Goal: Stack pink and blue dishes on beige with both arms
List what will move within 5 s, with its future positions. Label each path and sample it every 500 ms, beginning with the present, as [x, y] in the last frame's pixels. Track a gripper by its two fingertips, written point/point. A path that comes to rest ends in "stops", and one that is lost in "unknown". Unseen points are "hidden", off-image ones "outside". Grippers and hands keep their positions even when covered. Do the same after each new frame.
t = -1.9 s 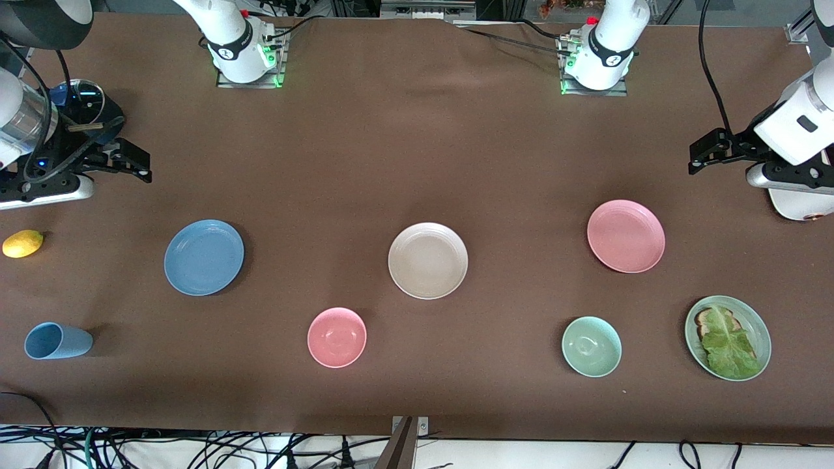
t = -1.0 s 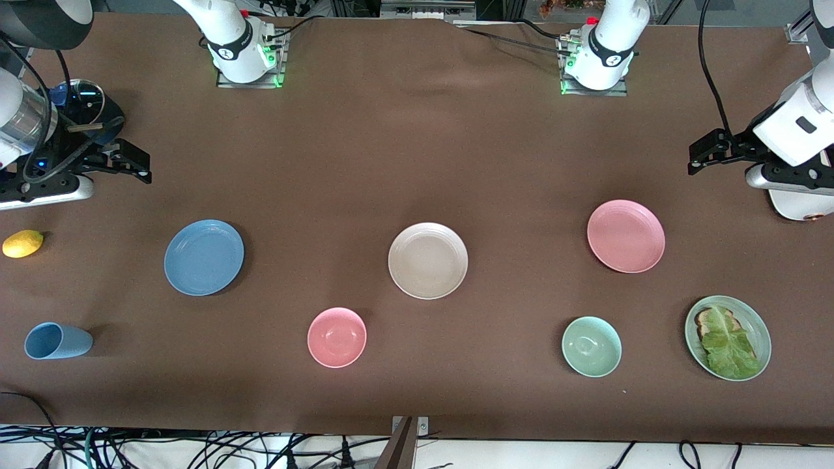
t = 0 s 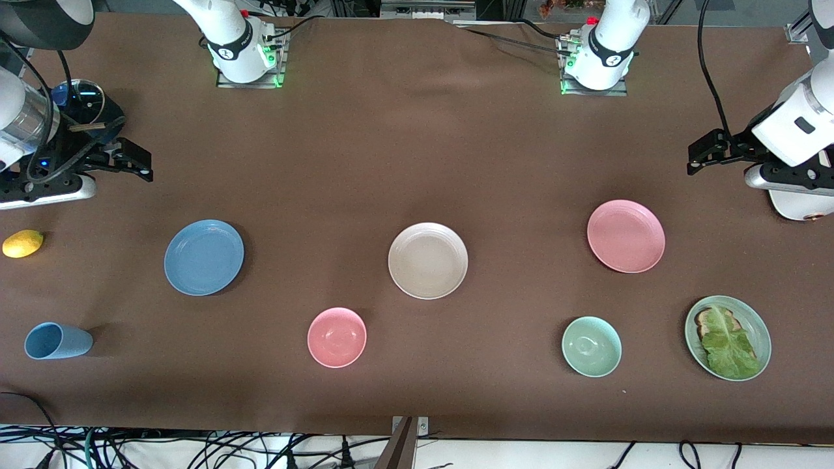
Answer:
robot's left gripper: [690, 169]/[743, 175] [690, 169]/[743, 175] [690, 169]/[743, 175] [689, 170]/[742, 176] [689, 170]/[742, 176] [689, 170]/[742, 176] [690, 174]/[742, 179] [707, 191]/[753, 191] [702, 222]/[742, 220] [681, 233]/[717, 234] [653, 234]/[687, 236]

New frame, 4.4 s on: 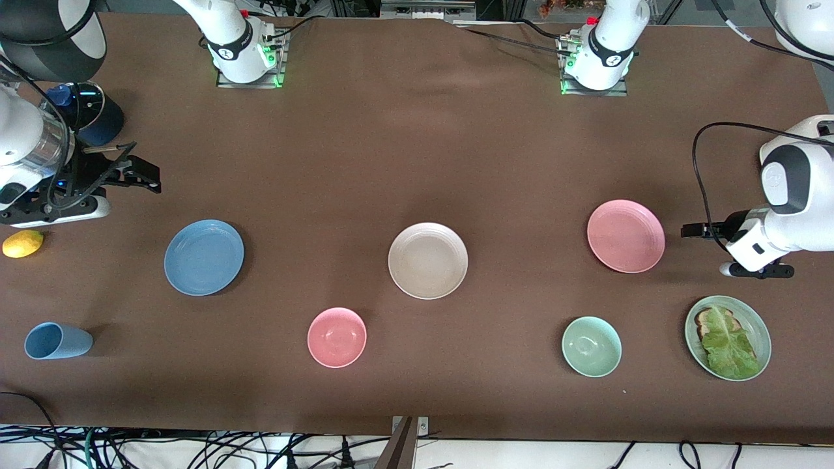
pink plate: [625, 236] [625, 236] [625, 236] [625, 236] [624, 234] [601, 237] [548, 239] [497, 241] [446, 246] [431, 254] [428, 258]
robot's left gripper: [685, 233]/[722, 234] [656, 235]/[690, 237] [646, 230]/[678, 235] [650, 232]/[666, 235] [658, 237]/[661, 238] [647, 236]/[649, 237] [585, 232]/[587, 232] [532, 231]/[534, 231] [478, 234]/[480, 234] [461, 241]/[463, 240] [461, 252]/[479, 247]
robot's right gripper: [106, 195]/[156, 188] [104, 195]/[155, 188] [99, 191]/[150, 184] [94, 191]/[146, 184] [88, 190]/[139, 185] [94, 184]/[143, 178] [93, 184]/[142, 179] [95, 186]/[144, 181] [102, 207]/[150, 203] [116, 227]/[160, 223] [124, 242]/[165, 237]

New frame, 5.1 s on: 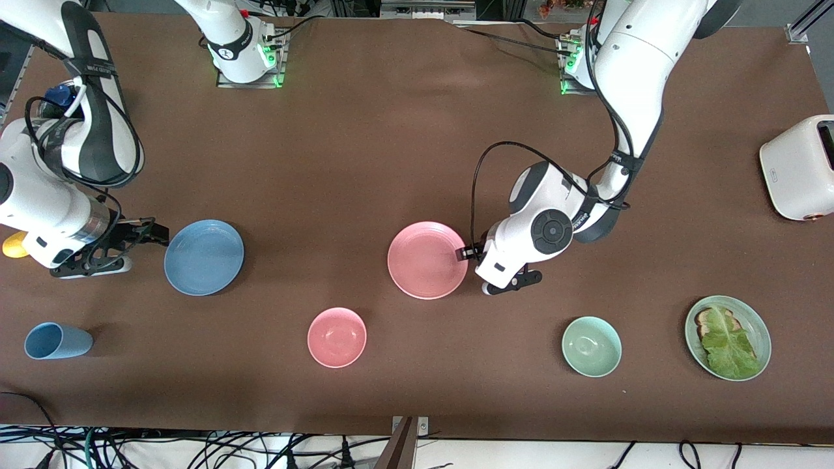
blue plate: [205, 257] [205, 257] [205, 257] [205, 257] [205, 257] [206, 257] [233, 253] [277, 248] [321, 242] [388, 252] [425, 261]
robot's left gripper: [463, 254]/[488, 247] [508, 260]/[541, 249] [568, 260]/[602, 251] [620, 246]/[657, 240] [670, 224]/[711, 222] [708, 186]/[758, 186] [697, 155]/[750, 160] [696, 160]/[749, 165] [697, 164]/[750, 170] [694, 171]/[748, 177] [694, 171]/[747, 177]
robot's right gripper: [125, 247]/[165, 242] [144, 265]/[181, 260] [142, 262]/[177, 257] [149, 260]/[179, 256] [160, 259]/[176, 257] [165, 260]/[168, 259] [166, 254]/[168, 254] [185, 243]/[186, 242] [264, 237]/[266, 237] [346, 240]/[347, 241] [386, 242]/[388, 243]

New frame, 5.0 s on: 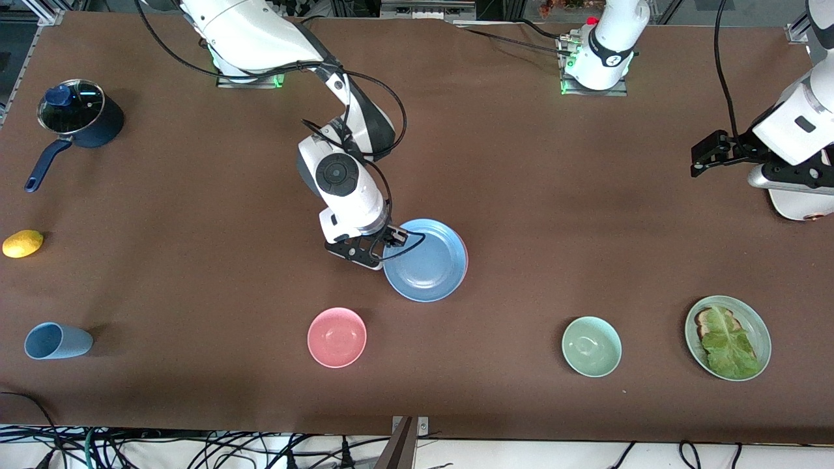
robot's right gripper: [386, 242]/[387, 243] [390, 242]/[392, 243] [392, 244]/[394, 245] [385, 241]/[402, 249] [366, 242]/[395, 255] [272, 239]/[310, 247] [182, 204]/[226, 204] [149, 189]/[194, 187] [137, 176]/[183, 175] [91, 146]/[140, 144] [90, 147]/[140, 146]

